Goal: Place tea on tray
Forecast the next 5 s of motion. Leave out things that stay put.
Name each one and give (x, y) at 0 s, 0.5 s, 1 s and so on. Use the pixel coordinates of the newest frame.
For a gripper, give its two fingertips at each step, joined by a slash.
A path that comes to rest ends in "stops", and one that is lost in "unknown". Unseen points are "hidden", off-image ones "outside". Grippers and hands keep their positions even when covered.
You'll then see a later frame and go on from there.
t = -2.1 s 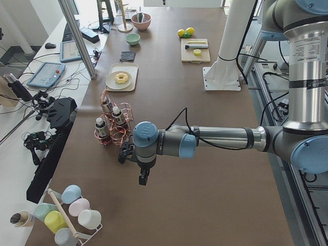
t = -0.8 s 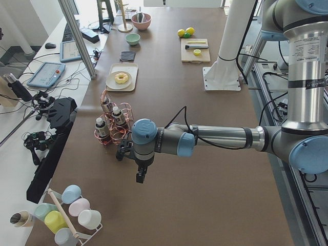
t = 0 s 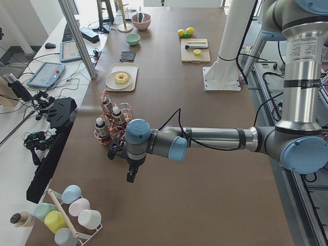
robot's left gripper: (132, 179)/(138, 161) (125, 172)/(133, 155) (118, 152)/(127, 136) (120, 136)/(126, 120) (123, 124)/(127, 110) (122, 117)/(127, 106) (118, 111)/(122, 102) (115, 112)/(119, 103) (114, 114)/(118, 106) stops

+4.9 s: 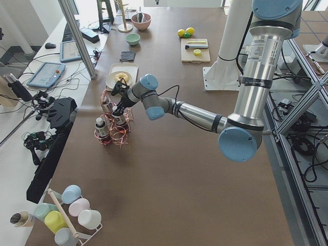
tea bottle with white cap: (120, 118) (118, 116) (115, 112) (117, 103) (126, 94) (141, 80) (154, 70) (165, 66) (165, 67) stops
robot's left gripper: (114, 115)/(117, 108) (112, 111)/(114, 107) (107, 105)/(109, 100) (105, 94)/(108, 89) (118, 84)/(121, 80) (135, 71)/(138, 68) (154, 58)/(157, 55) (163, 57)/(166, 55) (164, 59)/(167, 56) (164, 59)/(167, 57) (163, 58)/(169, 53)

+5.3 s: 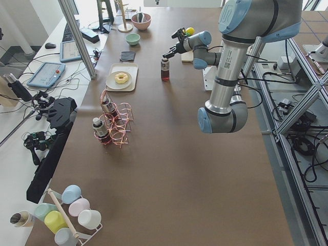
robot's left gripper: (163, 57)/(170, 51) (154, 76)/(160, 67) (149, 118)/(155, 106) (144, 157)/(153, 143) (146, 174)/(154, 158) (149, 183)/(157, 167) stops
robot's right gripper: (156, 7)/(156, 4) (156, 8)/(155, 5) (156, 17)/(155, 14) (155, 36)/(155, 34) (160, 47)/(161, 43) (163, 54)/(164, 49) (165, 59)/(166, 52) (165, 60)/(166, 53) (164, 61)/(165, 54) stops

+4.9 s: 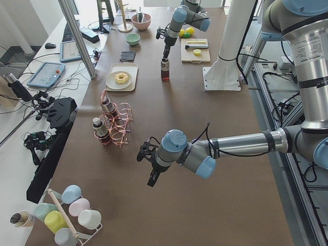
tea bottle with white cap: (165, 69) (165, 69) (164, 68) (162, 66) (157, 63) (141, 56) (133, 55) (130, 57) (126, 59) stops
robot's right gripper: (163, 62)/(164, 56) (162, 62)/(163, 56) (162, 61)/(163, 57) (162, 60)/(162, 58) (154, 53)/(154, 51) (137, 44)/(138, 42) (121, 47)/(122, 45) (119, 49)/(120, 46) (120, 50)/(121, 48) stops

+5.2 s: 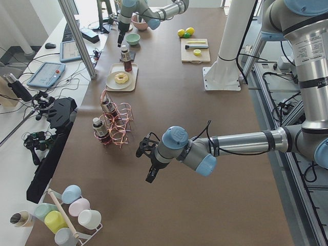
robot's left gripper: (148, 179)/(156, 163) (148, 179)/(156, 163) (149, 180)/(156, 164) (152, 184)/(159, 168) (152, 185)/(160, 169) (156, 182)/(162, 165) (155, 184)/(161, 166) (152, 196)/(159, 178) (152, 199)/(160, 180) (157, 205)/(163, 186) (158, 207)/(164, 188)
robot's right gripper: (119, 49)/(121, 43) (128, 33)/(130, 28) (146, 27)/(147, 21) (161, 22)/(161, 16) (167, 14)/(167, 9) (169, 10)/(169, 6) stops

